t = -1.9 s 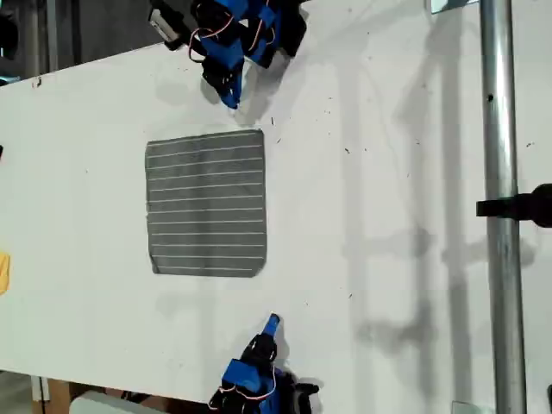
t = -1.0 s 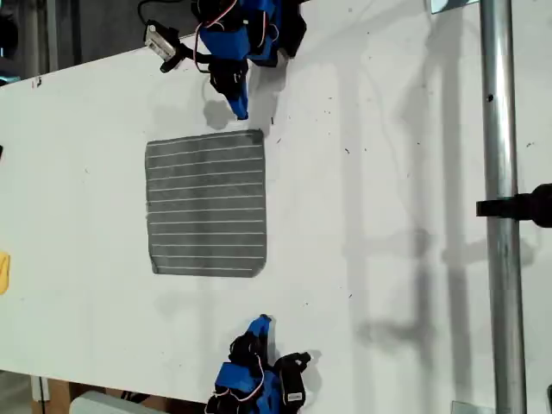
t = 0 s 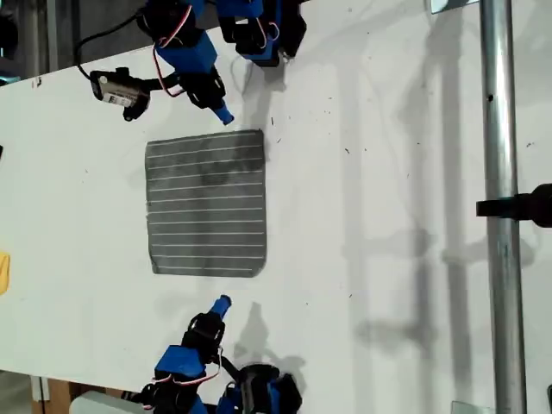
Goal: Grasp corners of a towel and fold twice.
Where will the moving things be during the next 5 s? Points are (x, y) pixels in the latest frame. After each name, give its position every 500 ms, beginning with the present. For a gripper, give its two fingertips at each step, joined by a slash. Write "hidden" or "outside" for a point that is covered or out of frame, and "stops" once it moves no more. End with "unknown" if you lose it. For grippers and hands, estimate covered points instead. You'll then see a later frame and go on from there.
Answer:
grey striped towel: (206, 204) (206, 204) (206, 204) (205, 204) (205, 204) (204, 204) (204, 204) (201, 204) (225, 210) (245, 219) (234, 223)
robot's left gripper: (228, 294)/(228, 294) (232, 287)/(224, 300) (232, 285)/(224, 298) (232, 284)/(225, 298) (229, 284)/(223, 297) (227, 265)/(217, 279) (249, 259)/(239, 274) (249, 256)/(249, 257) (264, 261)/(263, 262) (298, 282)/(298, 283) (240, 280)/(240, 280)
robot's right gripper: (221, 114)/(222, 116) (222, 118)/(232, 140) (241, 128)/(252, 148) (245, 130)/(254, 145) (244, 133)/(245, 134) (245, 134)/(245, 135) (246, 135)/(246, 135) (246, 137)/(246, 137) (254, 136)/(254, 137) (284, 139)/(284, 140) (223, 156)/(223, 156)

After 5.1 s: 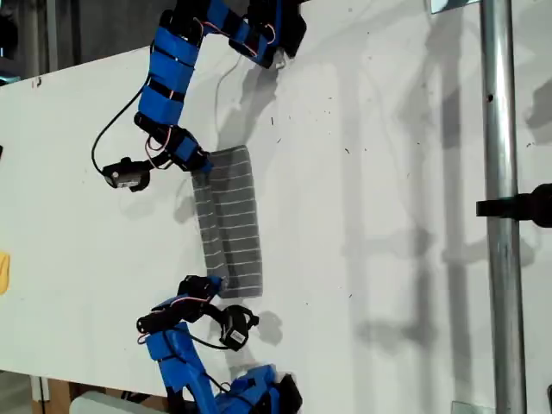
grey striped towel: (228, 223) (218, 224) (219, 223) (220, 223) (220, 223) (220, 223) (220, 224) (223, 220) (236, 191) (256, 152) (260, 170)
robot's left gripper: (223, 281)/(222, 281) (214, 282)/(214, 283) (235, 277)/(234, 280) (230, 304)/(227, 319) (251, 321)/(251, 326) (276, 313)/(276, 314) stops
robot's right gripper: (201, 159)/(201, 160) (196, 159)/(196, 159) (222, 154)/(222, 154) (207, 129)/(215, 151) (224, 99)/(221, 119) (226, 96)/(218, 126) (217, 133)/(213, 162) (217, 163)/(215, 185) (233, 118)/(233, 119) (233, 104)/(233, 105) (243, 157)/(243, 158)

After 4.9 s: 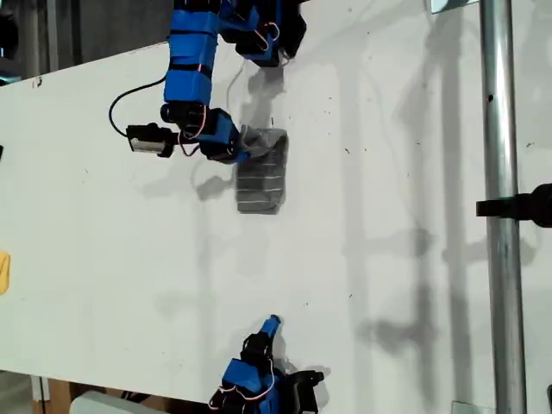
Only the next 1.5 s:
robot's right gripper: (240, 146)/(240, 147) (230, 192)/(230, 216) (218, 132)/(218, 132) (246, 104)/(246, 105)

